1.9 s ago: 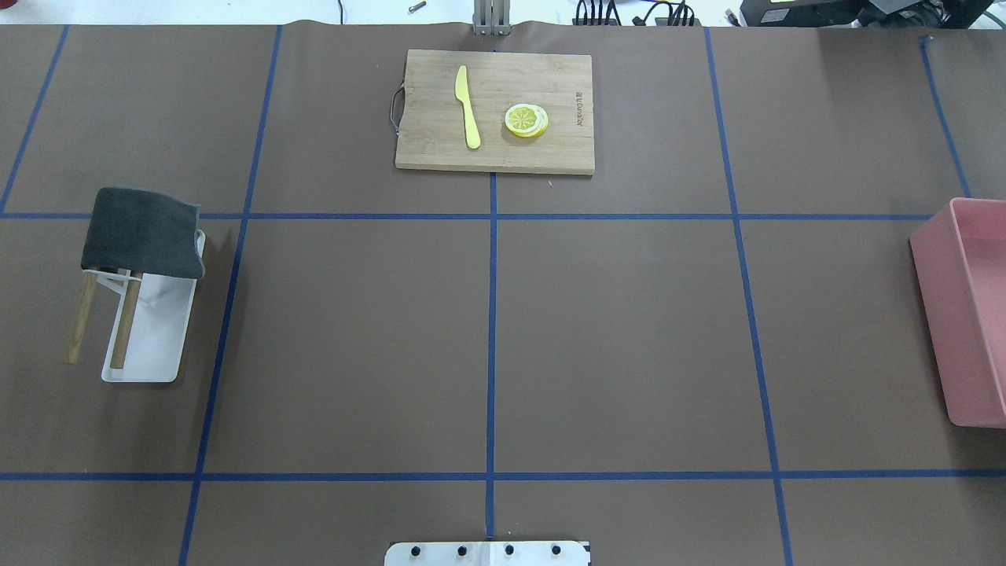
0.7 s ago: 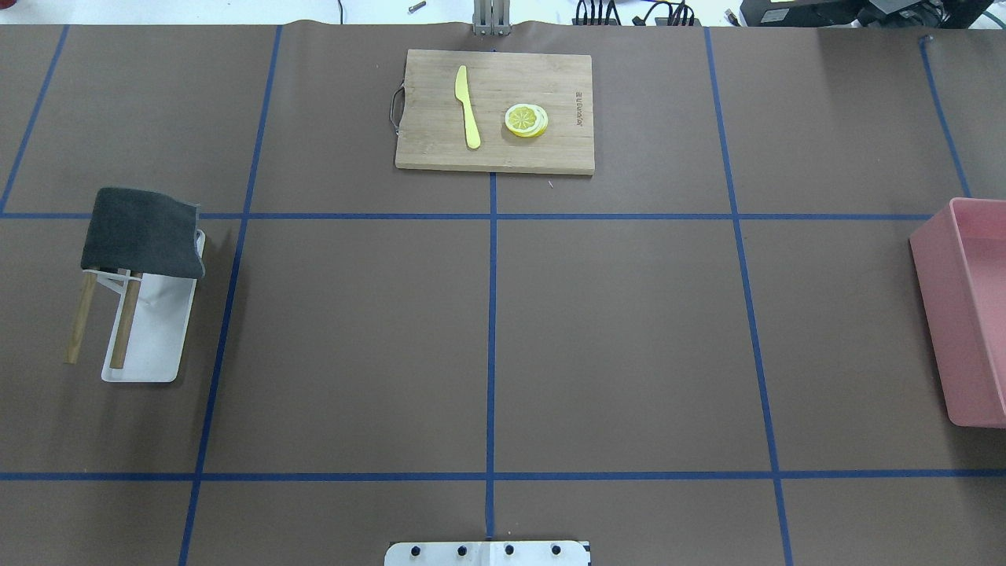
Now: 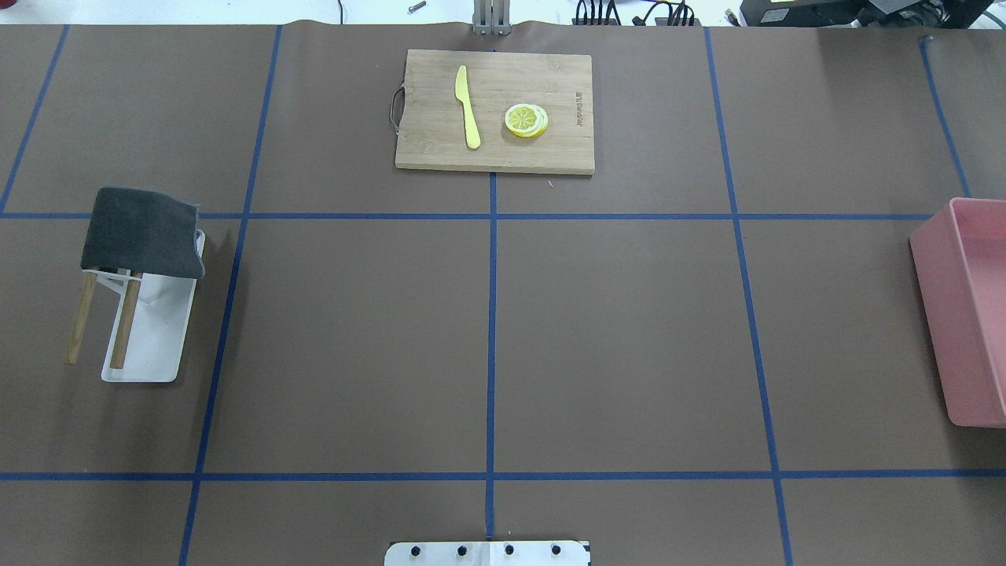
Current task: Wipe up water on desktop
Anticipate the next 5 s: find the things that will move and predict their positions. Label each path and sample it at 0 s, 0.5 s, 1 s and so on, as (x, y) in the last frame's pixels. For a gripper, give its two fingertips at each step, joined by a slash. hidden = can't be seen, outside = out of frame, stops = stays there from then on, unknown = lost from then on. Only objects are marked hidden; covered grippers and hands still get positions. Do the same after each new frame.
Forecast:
robot's left gripper: outside outside outside outside outside outside (23, 198)/(78, 184) (61, 206)/(109, 194) (77, 211)/(113, 202) (84, 213)/(111, 206) (94, 216)/(105, 213)

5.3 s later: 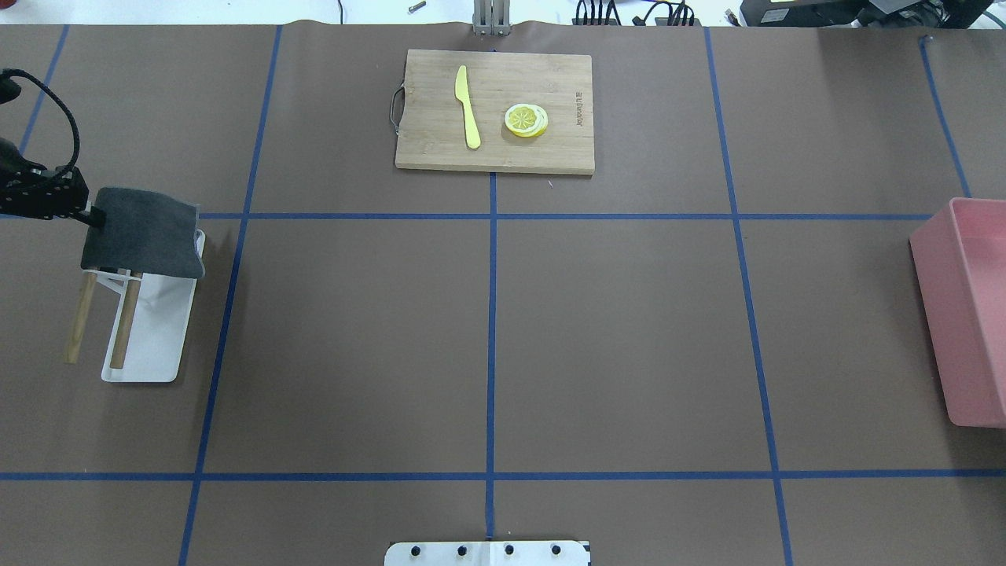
dark grey cloth: (143, 233) (143, 233) (143, 233) (143, 233) (143, 233) (137, 229) (130, 225) (128, 205) (134, 155) (198, 141) (334, 181)
robot's left gripper: (102, 220)/(102, 220) (92, 226)/(106, 223) (81, 229)/(112, 220) (86, 228)/(111, 221) (89, 227)/(110, 221) (95, 226)/(106, 223) (96, 223)/(97, 223) (50, 186)/(52, 185) (42, 126)/(44, 125) (156, 97)/(157, 95) (318, 152)/(319, 150)
robot's right gripper: outside outside outside outside outside outside outside outside outside (884, 171)/(933, 152) (754, 196)/(794, 158)

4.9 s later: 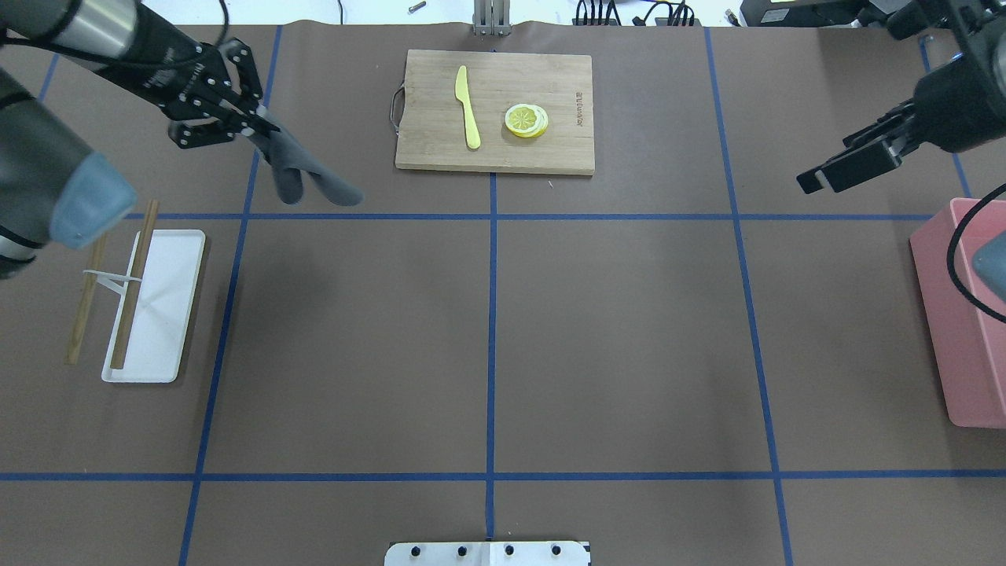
dark grey cloth: (300, 167) (410, 213) (499, 257) (538, 286) (544, 288) (545, 285) (543, 283) (550, 273) (631, 258) (730, 241) (782, 254)
robot's left gripper: (272, 132)/(273, 131) (400, 175)/(401, 174) (480, 220)/(481, 218) (527, 255)/(528, 253) (540, 262)/(541, 260) (536, 256)/(537, 254) (530, 250)/(531, 248) (516, 249)/(525, 238) (412, 199)/(460, 139) (303, 133)/(357, 82) (206, 118)/(269, 90)
robot's right gripper: (800, 183)/(841, 149) (634, 242)/(675, 198) (552, 303)/(594, 254) (544, 312)/(586, 262) (546, 312)/(584, 267) (553, 301)/(572, 278) (559, 290)/(562, 287) (562, 285)/(564, 283) (620, 240)/(622, 239) (734, 229)/(737, 228) (809, 251)/(811, 249)

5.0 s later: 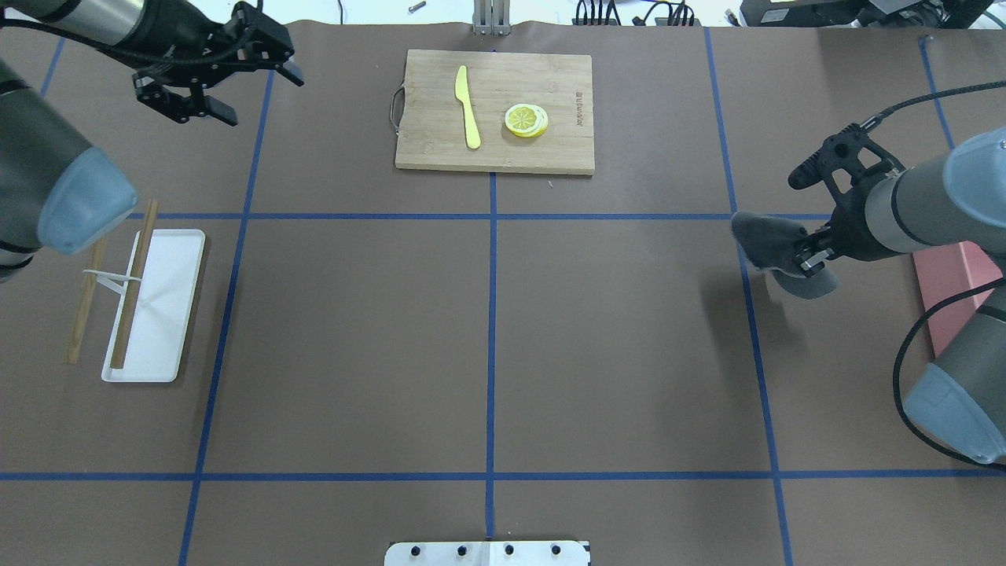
dark grey cloth: (781, 253) (795, 280) (740, 327) (663, 377) (661, 363) (704, 321) (754, 274) (766, 268) (746, 292) (706, 338) (702, 322)
robot's left gripper: (208, 118)/(270, 90) (117, 108)/(192, 108) (84, 107)/(161, 117) (77, 112)/(154, 122) (81, 112)/(158, 123) stops
robot's right gripper: (808, 251)/(810, 249) (789, 283)/(791, 281) (725, 337)/(727, 335) (643, 387)/(645, 385) (624, 369)/(626, 367) (699, 281)/(701, 280) (763, 234)/(765, 233) (745, 260)/(747, 258) (719, 354)/(721, 352) (684, 386)/(685, 385) (666, 306)/(667, 304)

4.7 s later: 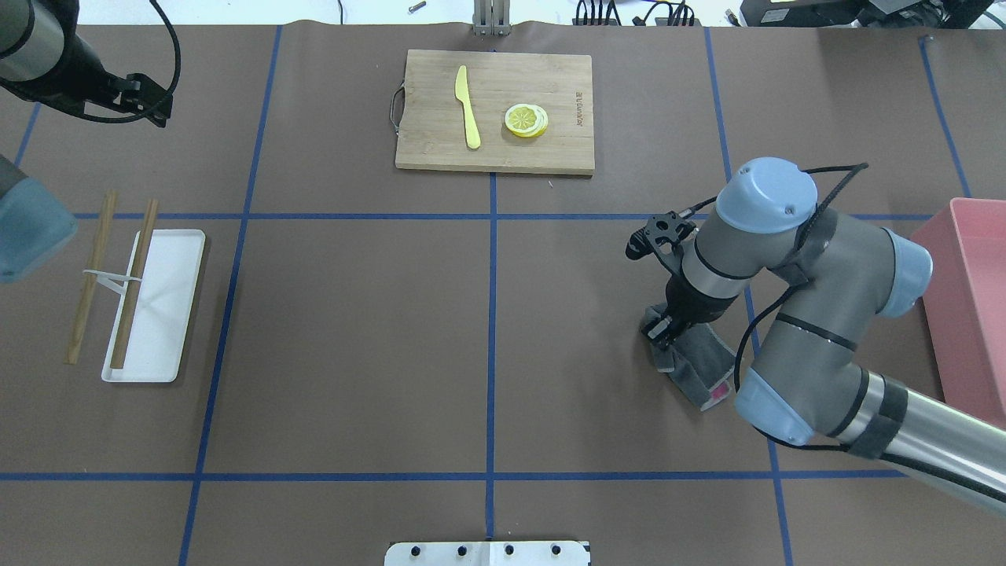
dark grey cloth: (689, 357) (711, 296) (738, 215) (800, 124) hidden hidden hidden (995, 329) stops
robot's left gripper: (82, 108)/(159, 119) (88, 105)/(165, 115) (91, 100)/(167, 111) (90, 99)/(166, 110) (87, 101)/(164, 111) (86, 103)/(163, 113) (85, 104)/(162, 114) (82, 103)/(159, 114) outside/(76, 111) outside outside
robot's right gripper: (657, 353)/(659, 352) (681, 276)/(683, 275) (721, 195)/(723, 194) (839, 89)/(841, 89) outside outside outside outside outside outside outside

